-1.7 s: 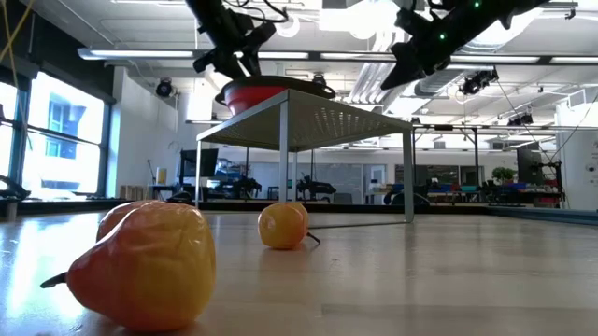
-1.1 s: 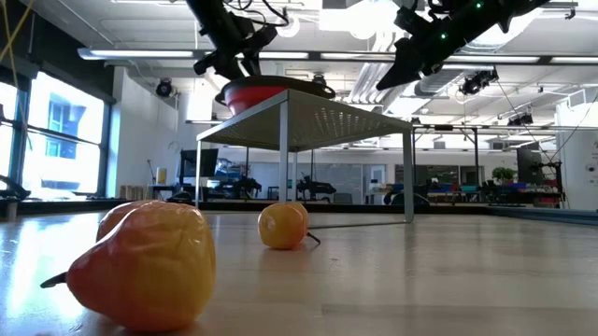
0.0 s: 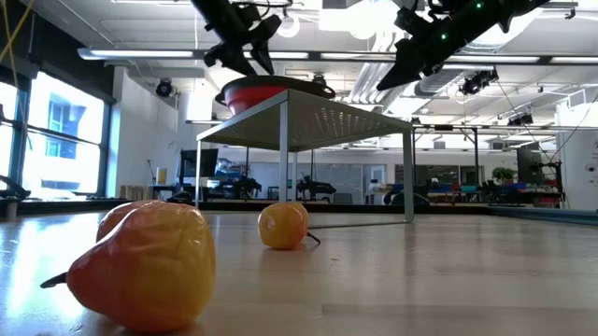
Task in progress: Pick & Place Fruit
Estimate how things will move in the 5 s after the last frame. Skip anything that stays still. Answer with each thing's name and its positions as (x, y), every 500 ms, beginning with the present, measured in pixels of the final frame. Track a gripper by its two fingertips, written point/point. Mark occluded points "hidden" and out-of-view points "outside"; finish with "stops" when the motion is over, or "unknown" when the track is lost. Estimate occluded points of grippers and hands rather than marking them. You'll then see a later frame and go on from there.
robot's left gripper: (258, 81)/(272, 76) (278, 65)/(285, 62) (280, 64)/(287, 61) (280, 64)/(287, 60) (280, 65)/(286, 61) (303, 40)/(308, 35) (317, 20)/(321, 13) (318, 20)/(319, 14) outside (305, 2)/outside (305, 3)/outside
robot's right gripper: (378, 89)/(378, 89) (385, 100)/(385, 100) (385, 100)/(385, 100) (385, 100)/(385, 100) (383, 96)/(383, 96) (382, 95)/(382, 95) (380, 94)/(380, 94) (375, 90)/(375, 90) (374, 89)/(374, 89) (374, 88)/(374, 88) (372, 69)/(372, 69)

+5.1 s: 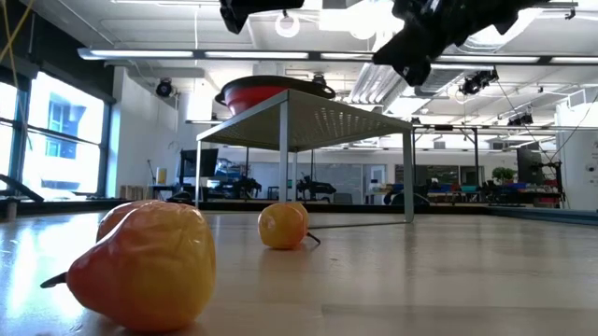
robot's left gripper: (304, 2)/outside (305, 2)/outside outside outside outside outside outside outside (199, 43)/(219, 11) (151, 124)/(174, 103) (130, 138)/(154, 117)
robot's right gripper: (373, 62)/(373, 62) (406, 11)/(406, 11) (404, 21)/(404, 21) (406, 16)/(406, 16) outside outside outside outside outside outside (475, 11)/(475, 11)

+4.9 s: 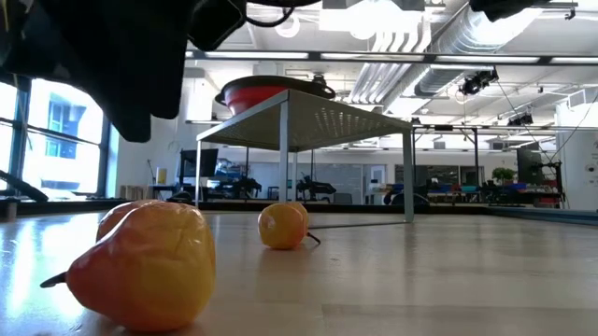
robot's left gripper: (134, 138)/(158, 117) (135, 138)/(156, 117) (140, 139)/(155, 117) (159, 140)/(173, 121) (181, 126)/(199, 100) (234, 80)/(259, 39) (223, 101)/(245, 68) (192, 136)/(220, 113) (120, 171)/(200, 124) (92, 230)/(186, 191) (111, 243)/(210, 204)
robot's right gripper: (474, 6)/(474, 7) (477, 15)/(477, 15) (479, 11)/(479, 11) outside outside outside stops

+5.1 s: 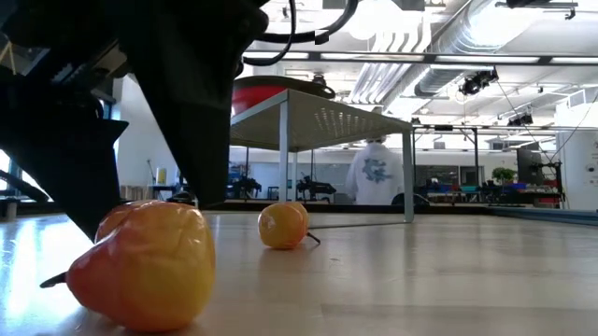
red and yellow pear: (137, 239) (137, 239) (137, 239) (123, 242) (111, 243) (107, 243) (106, 243) (108, 243) (124, 243) (131, 243) (131, 243)
robot's left gripper: (111, 243)/(208, 204) (89, 272)/(196, 237) (85, 274)/(195, 239) (99, 272)/(178, 249) (103, 270)/(169, 253) (114, 268)/(165, 255) (119, 266)/(166, 254) (187, 246)/(245, 216) (184, 247)/(239, 220) (198, 250)/(237, 238) (185, 180)/(224, 154)

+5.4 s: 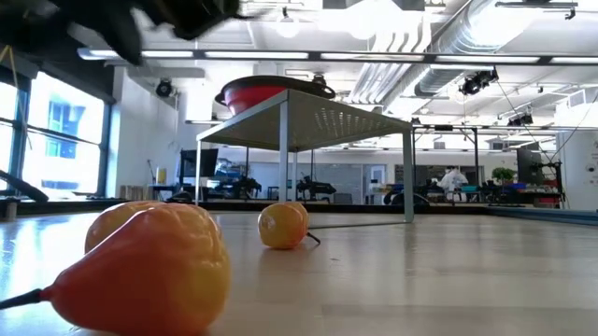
red and yellow pear: (131, 243) (131, 243) (131, 243) (122, 244) (101, 248) (80, 251) (96, 247) (112, 242) (124, 239) (120, 240) (117, 241)
robot's left gripper: (128, 52)/(200, 5) (110, 79)/(185, 46) (91, 200)/(180, 162) (71, 227)/(157, 193) (69, 279)/(157, 244) (66, 280)/(150, 248) (94, 267)/(100, 265) (132, 246)/(133, 246) (182, 194)/(182, 194) (115, 150)/(115, 150) (27, 208)/(27, 208)

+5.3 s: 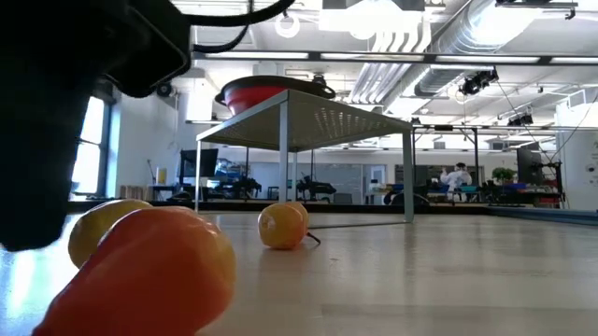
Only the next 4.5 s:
red and yellow pear: (115, 242) (133, 237) (150, 232) (164, 228) (171, 228) (178, 227) (173, 227) (174, 227) (189, 227) (180, 226)
robot's left gripper: (24, 251)/(25, 251) (181, 258)/(181, 258) (233, 203)/(233, 203) (156, 157)/(156, 157) (132, 161)/(132, 161) (126, 160)/(126, 160) (138, 158)/(138, 158) (144, 160)/(150, 157) (175, 159)/(219, 139) (149, 193)/(204, 184)

